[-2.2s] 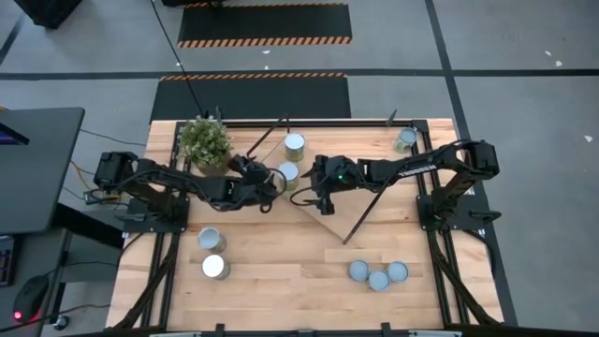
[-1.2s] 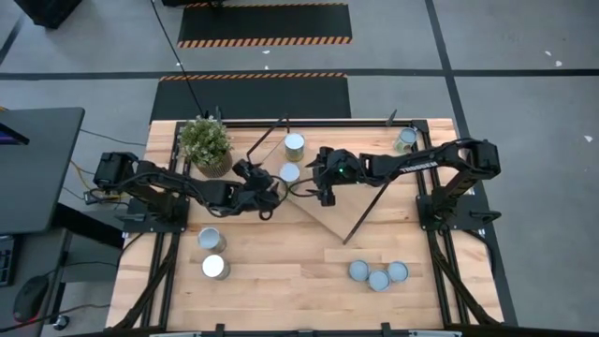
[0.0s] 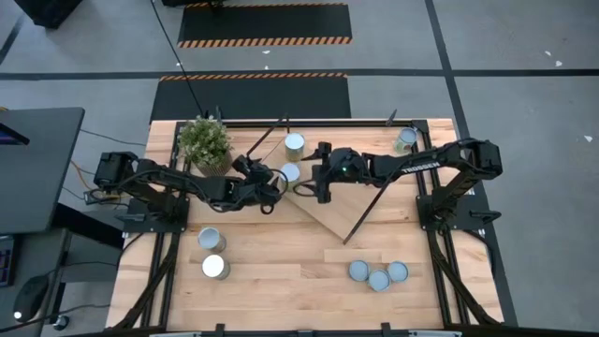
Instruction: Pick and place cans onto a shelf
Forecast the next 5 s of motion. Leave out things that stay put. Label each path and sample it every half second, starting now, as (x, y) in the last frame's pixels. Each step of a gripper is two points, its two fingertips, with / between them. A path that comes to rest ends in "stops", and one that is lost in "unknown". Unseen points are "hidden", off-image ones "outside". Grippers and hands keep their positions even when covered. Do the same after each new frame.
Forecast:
green-labelled can: (290, 177) (290, 177) (290, 177) (290, 177) (290, 174) (290, 171) (290, 169) (289, 169) (287, 168) (285, 167) (281, 164)
robot's left gripper: (262, 160)/(278, 177) (264, 161)/(280, 178) (264, 160)/(280, 178) (264, 160)/(280, 178) (264, 160)/(280, 178) (260, 154)/(276, 170) (263, 148)/(280, 164) (267, 155)/(282, 172) (263, 159)/(278, 178) (255, 163)/(271, 182) (257, 166)/(271, 186)
robot's right gripper: (301, 183)/(301, 160) (300, 180)/(299, 157) (293, 185)/(291, 160) (293, 187)/(290, 165) (296, 180)/(294, 159) (299, 178)/(297, 157) (301, 173)/(299, 153) (299, 169)/(298, 148) (298, 172)/(297, 151) (292, 173)/(292, 151) (284, 173)/(284, 152)

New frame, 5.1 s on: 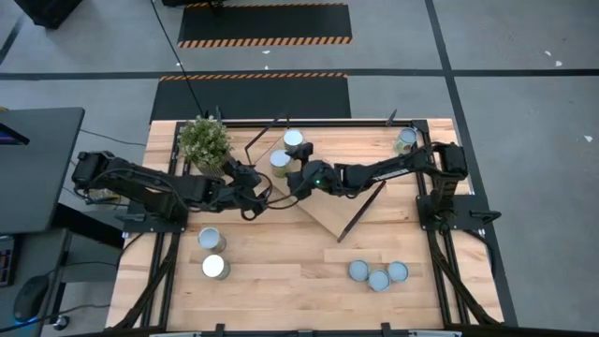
silver can: (212, 240) (212, 240) (212, 240) (212, 240) (212, 240) (212, 240) hidden hidden hidden hidden (285, 211)
robot's left gripper: (256, 166)/(271, 186) (258, 197)/(266, 218) (220, 220)/(231, 241) (188, 236)/(201, 258) (188, 239)/(197, 263) (190, 232)/(198, 256) (199, 226)/(204, 250) (209, 222)/(213, 246) (216, 221)/(219, 242) (230, 218)/(233, 238) (269, 205)/(275, 224)
robot's right gripper: (286, 173)/(286, 153) (298, 183)/(299, 161) (314, 201)/(315, 179) (315, 206)/(315, 184) (313, 208)/(313, 185) (312, 210)/(311, 187) (312, 212)/(311, 189) (312, 213)/(311, 190) (312, 214)/(311, 191) (318, 211)/(316, 188) (334, 205)/(332, 180)

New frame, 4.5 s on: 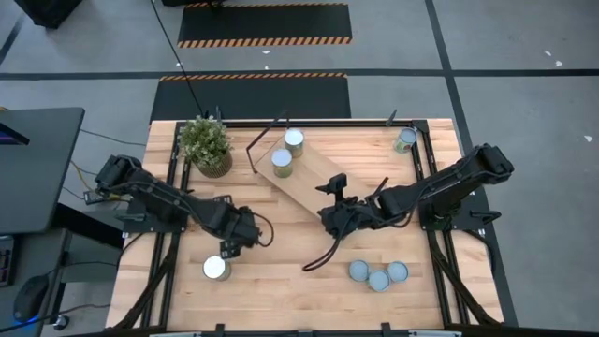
silver can: hidden (285, 211) (297, 196) (306, 185) hidden hidden hidden hidden hidden hidden hidden
robot's left gripper: (230, 218)/(233, 238) (269, 205)/(275, 224) (291, 180)/(299, 198) (304, 174)/(309, 193) (302, 176)/(305, 195) (303, 177)/(305, 197) (303, 172)/(304, 194) stops
robot's right gripper: (318, 211)/(316, 188) (334, 205)/(332, 180) (346, 195)/(346, 168) stops

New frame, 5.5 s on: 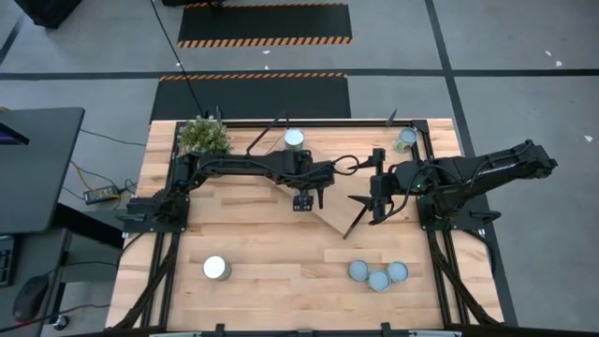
robot's left gripper: (308, 171)/(308, 196) (310, 175)/(308, 200) (315, 167)/(313, 192) (312, 166)/(311, 193) (296, 185)/(293, 213) (274, 190)/(274, 217) (261, 189)/(266, 217) stops
robot's right gripper: (348, 195)/(348, 168) (348, 195)/(348, 168) (347, 195)/(347, 168) (347, 195)/(347, 168) (345, 200)/(344, 173) (331, 202)/(331, 176) (316, 202)/(313, 177) (307, 200)/(302, 177) (303, 187)/(301, 164) (306, 178)/(307, 154) (319, 184)/(316, 162)

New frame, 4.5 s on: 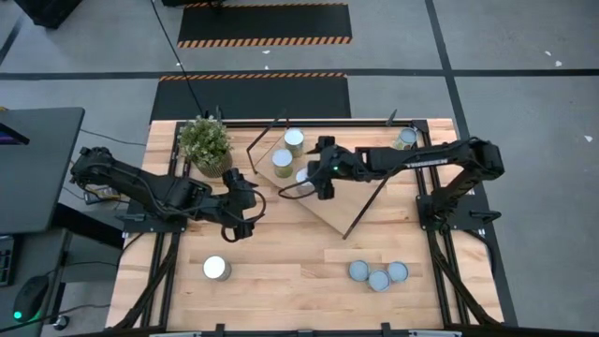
silver can: (305, 182) (305, 181) (300, 179) (298, 178) (297, 176) (296, 174) (295, 174) (295, 175) stops
robot's left gripper: (258, 186)/(265, 214) (259, 186)/(266, 214) (259, 186)/(266, 214) (260, 186)/(266, 214) (261, 186)/(267, 214) (263, 191)/(271, 218) (263, 183)/(275, 206) (272, 164)/(283, 184) (273, 158)/(286, 178) (273, 159)/(287, 179) (274, 165)/(287, 185)
robot's right gripper: (306, 178)/(307, 154) (319, 184)/(316, 162) (307, 189)/(309, 167) (303, 181)/(310, 161) (306, 190)/(308, 167) (309, 182)/(310, 159) (307, 186)/(305, 164) (304, 187)/(301, 164) (307, 193)/(305, 170) (310, 192)/(309, 169) (306, 189)/(307, 166)

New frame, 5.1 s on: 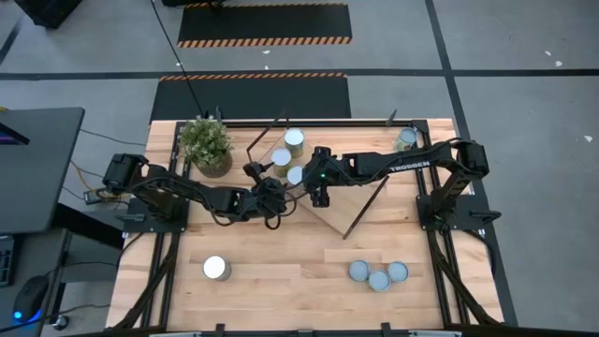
robot's left gripper: (274, 163)/(287, 183) (273, 159)/(287, 179) (274, 162)/(287, 182) (275, 177)/(285, 200) (271, 234)/(276, 261) (234, 272)/(246, 296) (189, 305)/(212, 318) (189, 281)/(212, 297) (192, 272)/(214, 287) (201, 265)/(222, 280) (215, 261)/(233, 277)
robot's right gripper: (305, 189)/(306, 166) (302, 186)/(304, 164) (298, 181)/(303, 159) (305, 184)/(308, 160) (319, 204)/(321, 178) (331, 215)/(331, 187) (331, 217)/(332, 190) (330, 218)/(330, 191) stops

